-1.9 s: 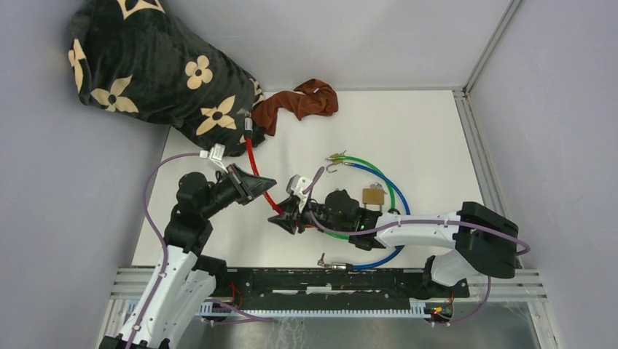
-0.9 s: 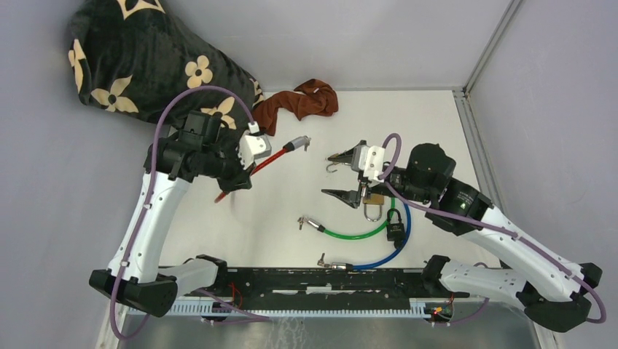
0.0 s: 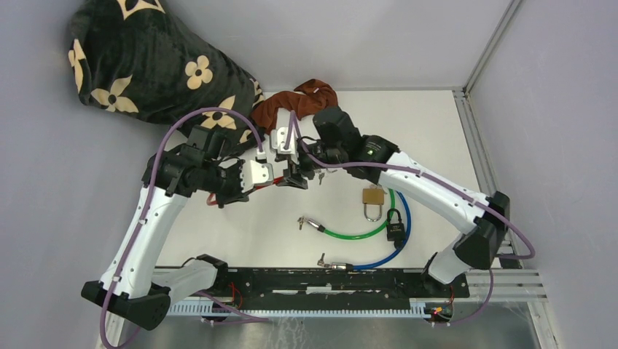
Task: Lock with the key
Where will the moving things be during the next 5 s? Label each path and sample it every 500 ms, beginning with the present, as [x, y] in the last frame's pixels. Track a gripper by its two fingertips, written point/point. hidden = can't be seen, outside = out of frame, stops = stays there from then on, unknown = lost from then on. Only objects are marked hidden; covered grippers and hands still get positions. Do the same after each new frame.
red cable lock: [266, 184] [272, 189] [287, 195] [286, 194] [284, 195] [280, 194] [294, 174] [303, 157] [304, 155] [303, 157] [290, 145]
small silver keys: [322, 176] hidden [345, 212] hidden hidden [334, 207] [339, 195] [352, 186] [363, 185] [357, 187] [327, 194]
robot's left gripper: [249, 197]/[249, 199] [254, 198]/[255, 200] [269, 197]/[272, 211] [275, 194]/[276, 197] [269, 200]/[269, 202] [267, 199]/[268, 204] [262, 181]/[270, 196] [262, 193]/[270, 206] [259, 183]/[269, 197] [256, 181]/[265, 192] [269, 185]/[269, 185]
robot's right gripper: [278, 183]/[276, 161] [281, 184]/[281, 183] [302, 196]/[302, 195] [307, 191]/[307, 190] [299, 202]/[298, 184] [294, 194]/[294, 192] [320, 162]/[321, 159] [339, 144]/[340, 141] [344, 150]/[344, 146] [346, 153]/[346, 149] [336, 149]/[337, 147]

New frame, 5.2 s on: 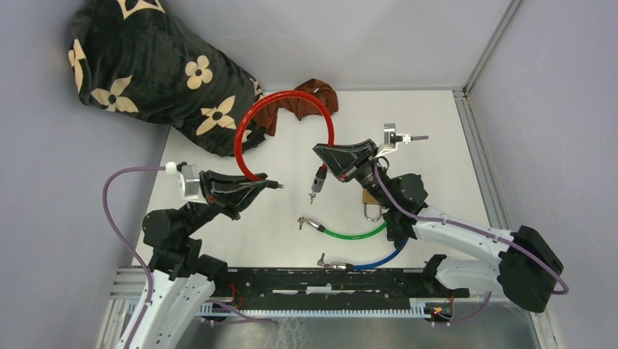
red cable lock: [284, 140] [277, 139] [270, 137] [270, 138] [272, 139] [268, 135] [263, 132] [265, 135] [270, 146] [289, 168] [313, 191]
small silver keys: [312, 197] [297, 197] [282, 197] [276, 199] [277, 199] [277, 200] [274, 198] [271, 194] [273, 196] [285, 210] [297, 224]
robot's left gripper: [268, 176]/[268, 177] [269, 172]/[270, 172] [270, 173]/[270, 173] [273, 176]/[273, 176] [277, 174]/[277, 175] [274, 169]/[277, 176] [271, 164]/[275, 174] [276, 171]/[276, 172] [274, 168]/[274, 169] [295, 196]/[295, 197] [308, 218]/[308, 219]
robot's right gripper: [317, 145]/[317, 144] [297, 139]/[297, 139] [287, 139]/[287, 139] [283, 142]/[283, 142] [283, 141]/[283, 141] [282, 143]/[282, 143] [282, 142]/[281, 142] [280, 138]/[280, 138] [279, 139]/[279, 136] [302, 188]/[303, 186] [316, 215]/[317, 213]

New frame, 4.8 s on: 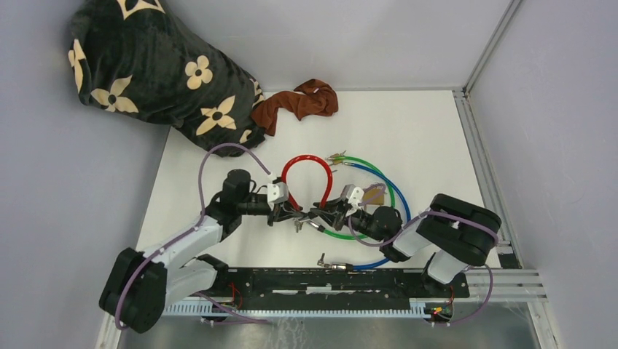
red cable lock: [307, 187] [321, 195] [342, 200] [342, 198] [342, 199] [343, 200] [344, 201] [344, 201] [343, 200] stops
robot's left gripper: [303, 212]/[303, 212] [312, 216]/[312, 216] [318, 216]/[318, 216] [320, 215]/[320, 215] [320, 215]/[320, 215] [319, 215]/[319, 216] [318, 215]/[318, 218] [314, 212]/[314, 226] [322, 206]/[322, 206] [318, 200]/[318, 200] [317, 200]/[317, 200]
robot's right gripper: [310, 207]/[312, 205] [320, 215]/[321, 212] [329, 230]/[338, 211] [334, 220]/[342, 199] [328, 198]/[330, 168] [338, 206]/[333, 188] [337, 198]/[336, 195] [337, 199]/[336, 195] [335, 199]/[334, 193] [330, 209]/[327, 187] [320, 232]/[319, 211]

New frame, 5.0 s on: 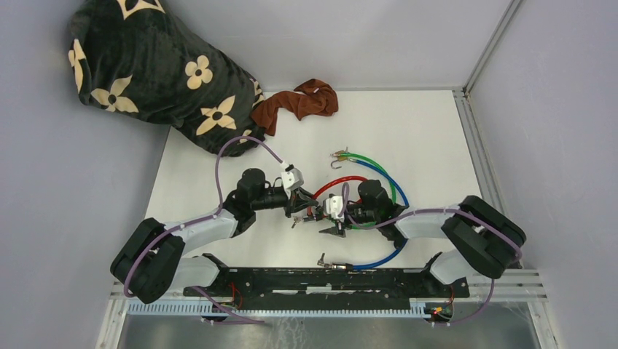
red cable lock: [341, 197] [339, 195] [337, 194] [338, 197] [348, 196] [350, 194] [350, 193] [350, 193] stops
small silver keys: [295, 222] [295, 222] [295, 223] [295, 221] [301, 215] [303, 213] [302, 210] [301, 211] [302, 214] [307, 219] [308, 219]
robot's left gripper: [317, 200]/[317, 200] [316, 201]/[316, 201] [316, 200]/[316, 200] [315, 201]/[316, 205] [310, 200]/[313, 214] [297, 203]/[297, 217] [302, 207]/[302, 217] [303, 209]/[303, 209] [305, 211]/[305, 211] [309, 216]/[309, 216] [308, 214]/[309, 215]
robot's right gripper: [319, 231]/[318, 211] [313, 225]/[312, 208] [310, 222]/[310, 216] [312, 219]/[312, 215] [315, 214]/[315, 209] [316, 214]/[316, 208] [315, 211]/[315, 205] [315, 212]/[315, 206] [316, 212]/[316, 206] [319, 216]/[319, 210] [320, 216]/[320, 210]

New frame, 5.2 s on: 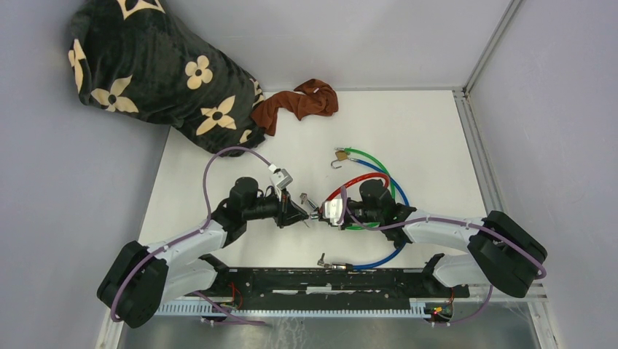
red cable lock: [354, 195] [354, 193] [354, 191] [354, 190] [355, 190] [356, 189] [356, 189] [356, 189] [357, 187] [357, 182] [357, 177]
small silver keys: [307, 219] [306, 214] [305, 209] [304, 204] [305, 203] [306, 203] [307, 203] [307, 203] [308, 199] [309, 189] [307, 185]
robot's left gripper: [308, 215]/[309, 216] [310, 217]/[310, 217] [309, 215]/[311, 216] [299, 202]/[304, 214] [300, 197]/[305, 206] [307, 199]/[308, 201] [306, 199]/[309, 205] [306, 203]/[306, 203] [311, 200]/[311, 200] [310, 187]/[310, 187] [296, 177]/[301, 177]
robot's right gripper: [319, 216]/[319, 210] [319, 217]/[318, 211] [319, 216]/[319, 210] [317, 204]/[317, 198] [318, 202]/[319, 196] [318, 203]/[319, 196] [319, 203]/[319, 197] [319, 203]/[319, 197] [323, 200]/[323, 194] [321, 189]/[321, 183] [317, 183]/[318, 177]

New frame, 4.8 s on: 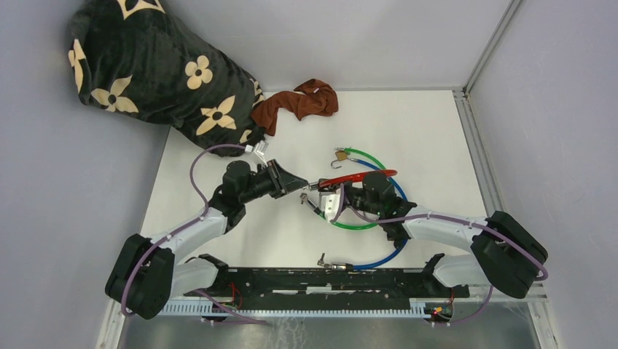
red cable lock: [355, 179] [359, 173] [363, 168] [346, 188] [325, 211] [301, 224] [291, 225] [292, 227] [291, 228] stops
small silver keys: [308, 186] [304, 183] [301, 180] [300, 216] [299, 255] [283, 270] [274, 273] [276, 276] stops
robot's left gripper: [305, 183]/[307, 182] [282, 163]/[287, 176] [288, 174]/[288, 178] [286, 171]/[288, 189] [284, 169]/[286, 194] [288, 200]/[276, 219] [284, 206]/[274, 223] [295, 188]/[285, 204] [291, 199]/[287, 205] [289, 204]/[284, 210] [281, 208]/[281, 208]
robot's right gripper: [319, 186]/[320, 180] [315, 180]/[316, 173] [316, 184]/[318, 177] [319, 205]/[318, 198] [311, 244]/[307, 239] [290, 258]/[286, 254] [284, 257]/[279, 254] [288, 259]/[282, 256] [287, 260]/[282, 257] [287, 260]/[282, 257] [293, 252]/[283, 244]

